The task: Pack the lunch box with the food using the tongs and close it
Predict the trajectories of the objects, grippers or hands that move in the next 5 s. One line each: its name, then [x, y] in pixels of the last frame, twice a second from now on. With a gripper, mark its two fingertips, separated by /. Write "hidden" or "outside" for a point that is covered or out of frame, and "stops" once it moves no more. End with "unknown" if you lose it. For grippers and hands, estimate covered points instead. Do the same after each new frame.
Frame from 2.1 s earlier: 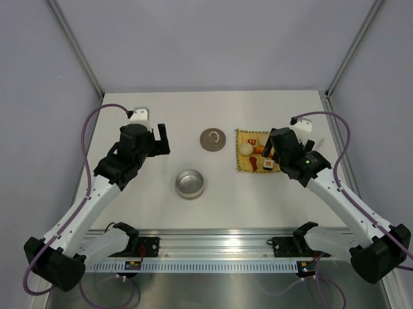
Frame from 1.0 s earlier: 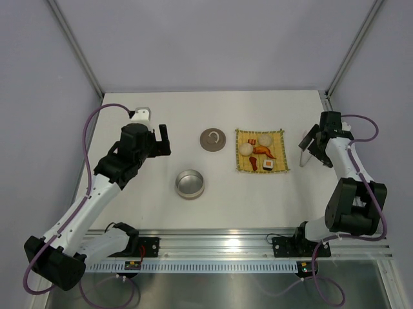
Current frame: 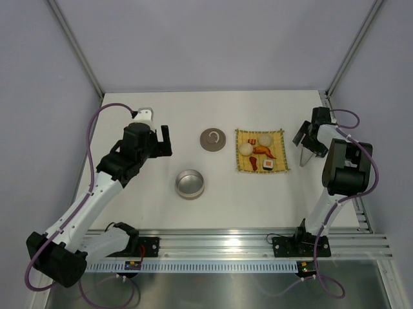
metal tongs with pink tips: [309, 149] [309, 149] [307, 148] [308, 148] [303, 145] [297, 141] [289, 149] [282, 156] [276, 152] [283, 151] [305, 153]
robot's right gripper: [299, 146]/[316, 155] [299, 146]/[316, 154] [304, 147]/[311, 151] [299, 145]/[315, 154] [306, 151]/[306, 151] [295, 140]/[295, 140] [281, 158]/[286, 159] [277, 156]/[285, 159] [269, 151]/[279, 154] [274, 149]/[283, 151] [302, 148]/[311, 151]

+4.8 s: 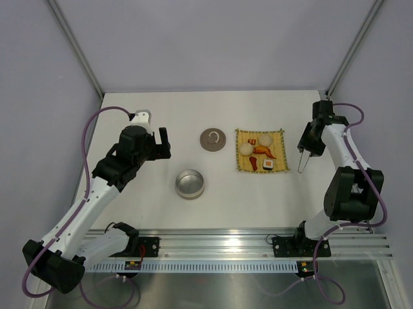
metal tongs with pink tips: [306, 153] [303, 151] [303, 149] [303, 149] [303, 149] [303, 149] [304, 149] [303, 150] [296, 157] [284, 169] [277, 174]
robot's right gripper: [301, 151]/[310, 155] [298, 150]/[307, 153] [293, 145]/[311, 151] [292, 148]/[309, 155] [296, 145]/[313, 153] [296, 145]/[312, 152] [296, 146]/[312, 152] [303, 150]/[304, 150] [297, 148]/[297, 148] [277, 171]/[279, 172] [272, 175]/[278, 177]

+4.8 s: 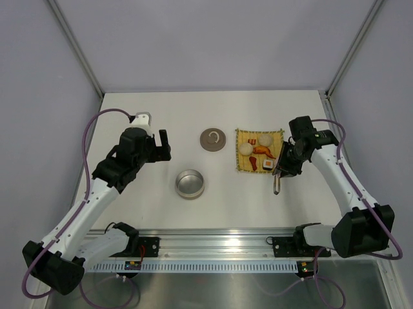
metal tongs with pink tips: [278, 173] [273, 175] [269, 177] [265, 181] [249, 189] [233, 193] [229, 192] stops
robot's right gripper: [274, 174]/[278, 176] [269, 175]/[277, 178] [265, 174]/[275, 177] [264, 174]/[274, 177] [244, 187]/[254, 185] [230, 193]/[239, 189] [224, 193]/[236, 187] [221, 187]/[240, 180] [224, 191]/[244, 185] [218, 194]/[237, 186] [221, 197]/[240, 190]

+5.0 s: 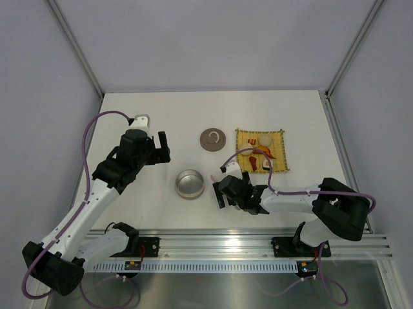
metal tongs with pink tips: [228, 192] [225, 192] [227, 182] [237, 170] [268, 171] [270, 174] [271, 174] [272, 175] [271, 176] [268, 176] [266, 177]
robot's right gripper: [221, 197]/[240, 190] [220, 193]/[233, 188] [227, 192]/[227, 192] [238, 165]/[239, 165] [270, 172]/[271, 172] [270, 175]/[276, 176] [267, 174]/[277, 175] [267, 176]/[278, 177] [266, 176]/[279, 178] [266, 177]/[278, 178] [261, 176]/[279, 179]

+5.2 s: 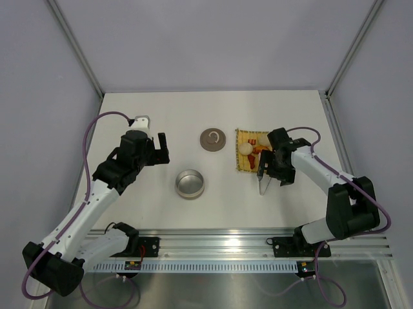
metal tongs with pink tips: [266, 177] [266, 177] [265, 176] [266, 177] [266, 177] [266, 177] [265, 176] [265, 175] [263, 173] [262, 171] [263, 167]
robot's right gripper: [260, 179]/[280, 184] [255, 178]/[273, 183] [260, 178]/[269, 181] [260, 180]/[268, 182] [262, 180]/[271, 182] [255, 180]/[269, 183] [256, 180]/[267, 182] [260, 179]/[268, 180] [261, 177]/[269, 178] [258, 175]/[266, 177] [260, 173]/[268, 175]

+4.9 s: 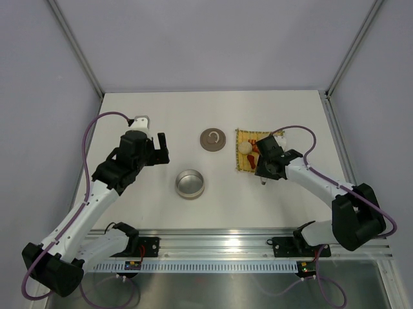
metal tongs with pink tips: [263, 167] [263, 163] [262, 156] [260, 151] [259, 149] [260, 147] [241, 164] [261, 164] [261, 163] stops
robot's right gripper: [259, 173]/[268, 175] [261, 174]/[270, 176] [259, 161]/[268, 163] [258, 153]/[266, 154] [254, 155]/[264, 157] [257, 152]/[264, 154] [239, 167]/[246, 166] [258, 171]/[266, 172] [257, 170]/[265, 172] [257, 167]/[265, 169] [257, 166]/[266, 168]

